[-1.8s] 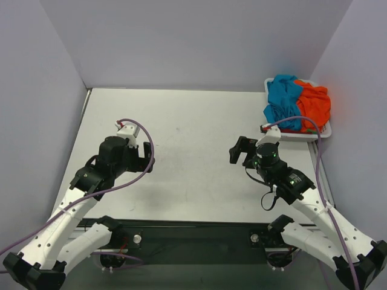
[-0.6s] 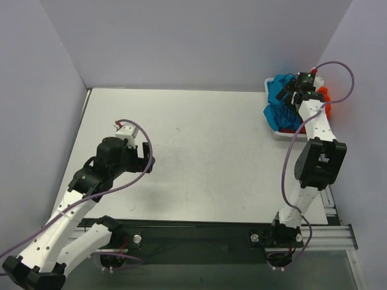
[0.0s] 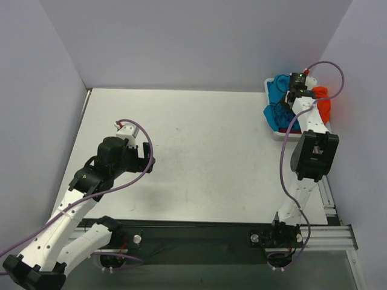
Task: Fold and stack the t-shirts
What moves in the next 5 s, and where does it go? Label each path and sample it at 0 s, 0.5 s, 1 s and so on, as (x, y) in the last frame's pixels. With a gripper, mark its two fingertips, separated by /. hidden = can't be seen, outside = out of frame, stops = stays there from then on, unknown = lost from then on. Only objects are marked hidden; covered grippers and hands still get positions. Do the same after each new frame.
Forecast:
teal t-shirt: (284, 105) (265, 110) (228, 127) (214, 166) (213, 175) (213, 175) (213, 175) (213, 175) (210, 174) (206, 172) (197, 167)
left gripper: (151, 166)/(148, 145) (151, 166)/(148, 145) (151, 164)/(145, 144) (157, 173)/(148, 152) (172, 183)/(166, 163) (191, 191)/(185, 171) (201, 207)/(193, 189) (210, 215)/(204, 200) (190, 194)/(189, 189) (176, 175)/(175, 172) (161, 146)/(161, 141)
right gripper: (283, 105)/(287, 108) (270, 87)/(273, 89) (250, 77)/(252, 81) (226, 143)/(237, 145) (207, 184)/(211, 196) (208, 197)/(206, 216) (234, 189)/(229, 206) (247, 184)/(240, 201) (239, 190)/(232, 202) (230, 182)/(225, 196) (232, 172)/(236, 183)

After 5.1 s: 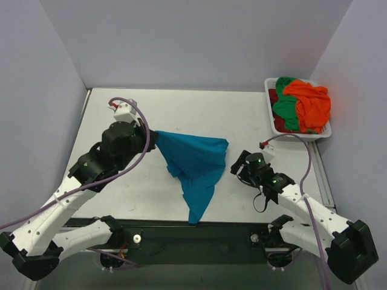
teal t-shirt: (195, 166) (184, 159) (176, 160) (176, 160) (176, 160) (175, 157) (185, 153) (189, 126) (184, 87) (183, 104) (200, 150)
left gripper: (157, 137)/(157, 132) (151, 123)/(151, 118) (149, 117)/(149, 112) (149, 118)/(150, 113) (149, 118)/(150, 113) (146, 116)/(147, 112) (119, 102)/(119, 97) (102, 87)/(103, 83) (97, 74)/(98, 70) (116, 135)/(117, 132) (113, 173)/(122, 158)
right gripper: (233, 170)/(241, 179) (210, 177)/(218, 185) (195, 191)/(200, 201) (192, 200)/(192, 213) (175, 213)/(175, 227) (190, 203)/(189, 211) (257, 147)/(256, 152) (274, 107)/(274, 112) (264, 80)/(265, 85) (239, 139)/(240, 143) (228, 173)/(238, 180)

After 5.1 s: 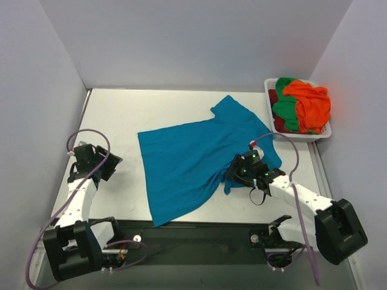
teal t-shirt: (202, 156) (202, 156) (202, 156) (190, 146) (189, 146) stops
left gripper: (111, 176)/(122, 159) (141, 147)/(153, 140) (144, 134)/(151, 132) (125, 113)/(131, 109) (117, 122)/(132, 112) (114, 173)/(128, 158) (115, 186)/(127, 174) (111, 178)/(118, 171) (106, 177)/(118, 162) (105, 187)/(119, 172) (107, 191)/(120, 175)
right gripper: (227, 176)/(238, 184) (233, 177)/(245, 184) (238, 169)/(250, 177) (235, 162)/(248, 169) (240, 174)/(251, 182) (245, 176)/(258, 187) (251, 174)/(264, 185) (247, 175)/(261, 185) (240, 178)/(254, 187) (243, 180)/(250, 184) (236, 183)/(247, 187)

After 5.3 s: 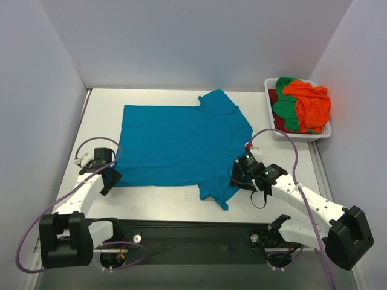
teal t-shirt: (186, 146) (186, 146) (187, 146) (187, 146) (187, 146) (190, 149) (189, 149) (190, 146) (192, 141) stops
left gripper: (108, 193)/(121, 177) (111, 189)/(119, 178) (113, 182)/(117, 177) (114, 179)/(117, 175) (114, 178)/(117, 174) (115, 177)/(118, 172) (121, 167)/(124, 162) (127, 155)/(130, 151) (127, 147)/(130, 143) (125, 144)/(127, 140) (123, 142)/(126, 138)
right gripper: (232, 184)/(245, 189) (216, 202)/(228, 205) (219, 203)/(227, 207) (223, 203)/(229, 208) (219, 206)/(225, 210) (236, 208)/(239, 211) (239, 186)/(243, 189) (240, 163)/(245, 165) (244, 149)/(248, 150) (247, 145)/(251, 146) (247, 144)/(250, 146)

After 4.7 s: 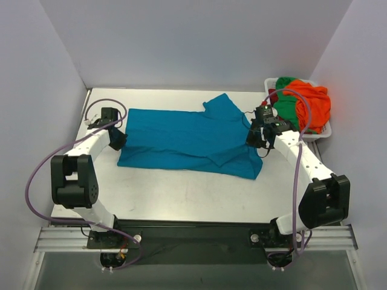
left gripper: (124, 144)/(126, 140) (123, 141)/(126, 137) (124, 142)/(127, 138) (124, 141)/(127, 137) (120, 147)/(127, 137) (115, 159)/(128, 141) (117, 163)/(130, 145) (118, 166)/(133, 149) (120, 170)/(135, 152) stops
right gripper: (248, 144)/(252, 146) (246, 144)/(250, 146) (244, 139)/(248, 141) (243, 138)/(247, 140) (236, 142)/(244, 144) (225, 149)/(238, 152) (220, 147)/(233, 150) (216, 146)/(228, 148) (211, 142)/(222, 144) (206, 137)/(218, 139) (208, 140)/(220, 141)

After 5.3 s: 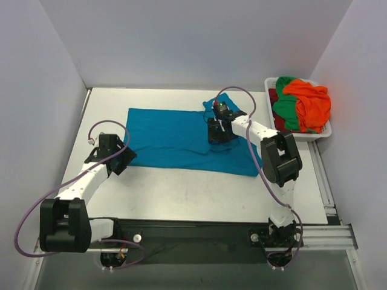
teal t-shirt: (192, 138) (192, 138) (192, 138) (192, 138) (192, 138) (192, 138) (191, 139) (189, 142) (188, 150) (187, 159) (187, 164)
left gripper: (121, 173)/(137, 155) (121, 173)/(137, 156) (120, 174)/(135, 156) (118, 175)/(132, 158) (118, 171)/(130, 157) (121, 167)/(128, 157) (122, 165)/(126, 159) (119, 165)/(123, 160) (116, 156)/(123, 148) (113, 147)/(124, 137) (111, 142)/(124, 130)
right gripper: (210, 142)/(221, 143) (210, 139)/(218, 138) (206, 138)/(217, 138) (219, 142)/(232, 145) (243, 163)/(257, 172) (250, 173)/(262, 183) (252, 171)/(260, 179) (254, 170)/(258, 173) (245, 157)/(254, 162) (237, 145)/(250, 150) (232, 138)/(248, 143)

